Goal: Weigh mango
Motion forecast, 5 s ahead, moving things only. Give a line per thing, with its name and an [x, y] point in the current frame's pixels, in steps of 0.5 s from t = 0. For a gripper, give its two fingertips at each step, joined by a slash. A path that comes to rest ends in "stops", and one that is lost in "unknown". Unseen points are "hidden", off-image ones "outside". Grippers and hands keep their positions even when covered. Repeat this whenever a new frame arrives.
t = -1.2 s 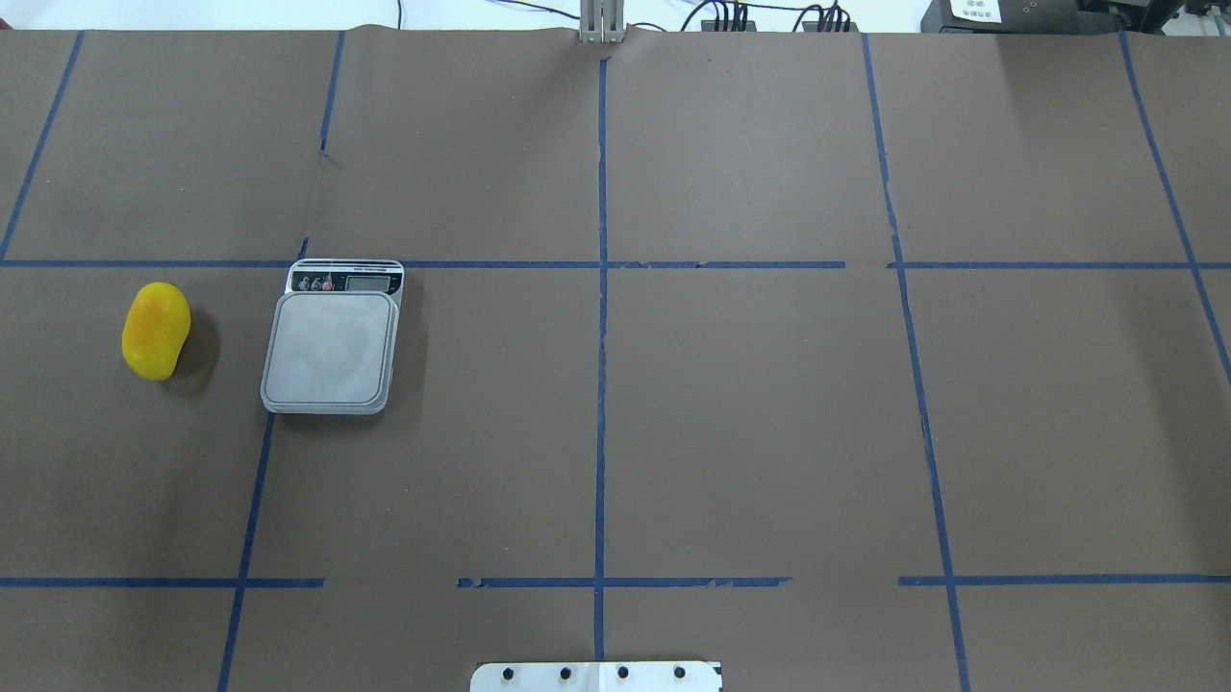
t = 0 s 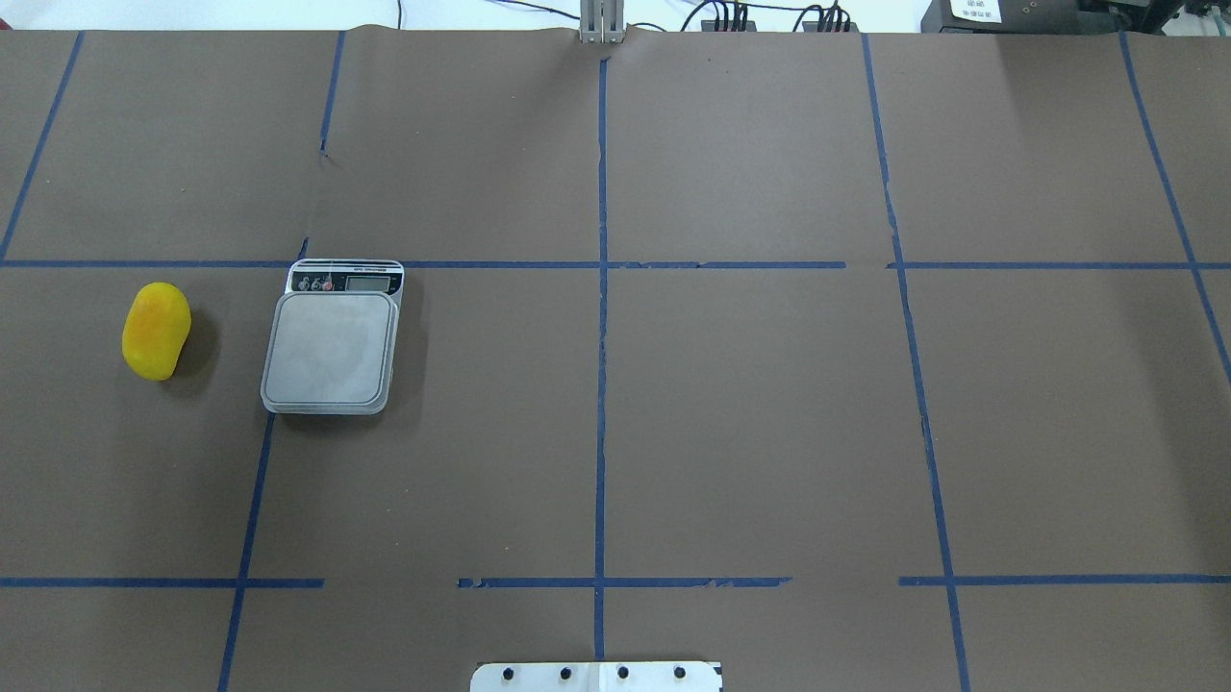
yellow mango: [156, 331] [156, 331] [162, 333] [169, 336] [168, 336] [147, 343] [158, 304] [205, 293] [263, 306] [312, 317] [312, 317]
black robot gripper: outside [163, 302]/[81, 304] [185, 309]/[107, 310] [210, 318]/[138, 318] [201, 322]/[138, 320] [180, 330]/[117, 326] [194, 288]/[124, 285] [241, 277]/[170, 276] [297, 292]/[229, 292] [347, 303]/[276, 306] [248, 241]/[164, 239]

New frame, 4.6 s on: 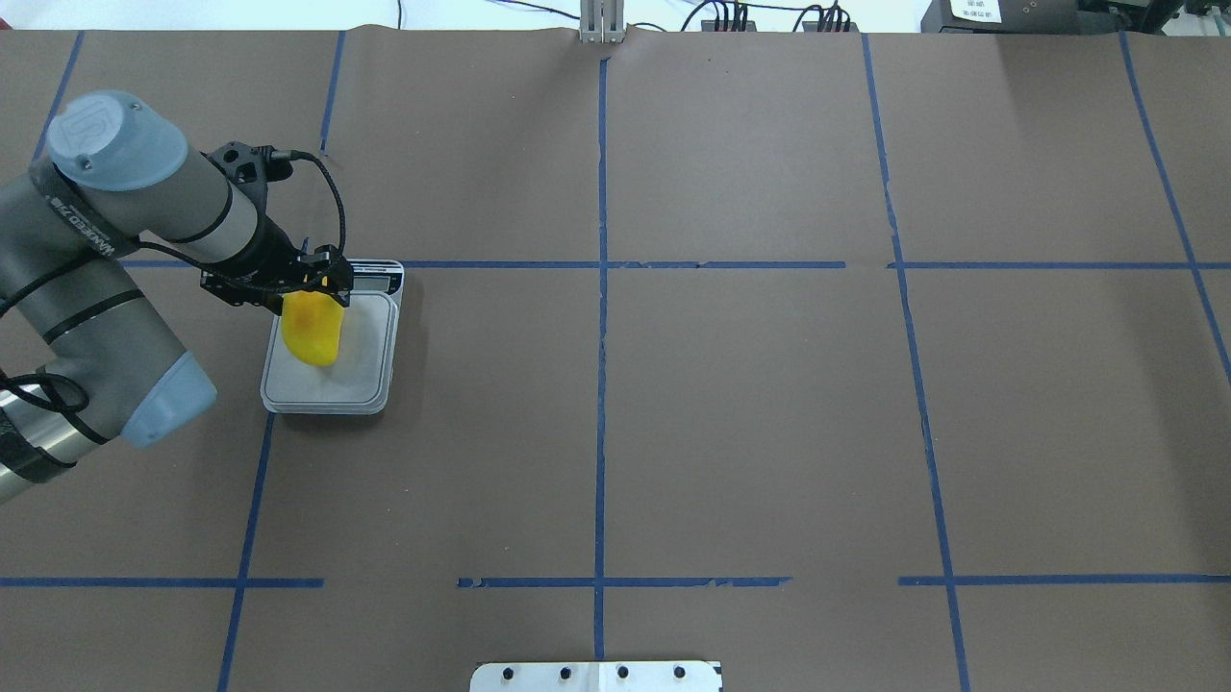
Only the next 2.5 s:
black robot gripper: [348, 302]/[275, 306] [237, 234]/[151, 232] outside outside outside outside

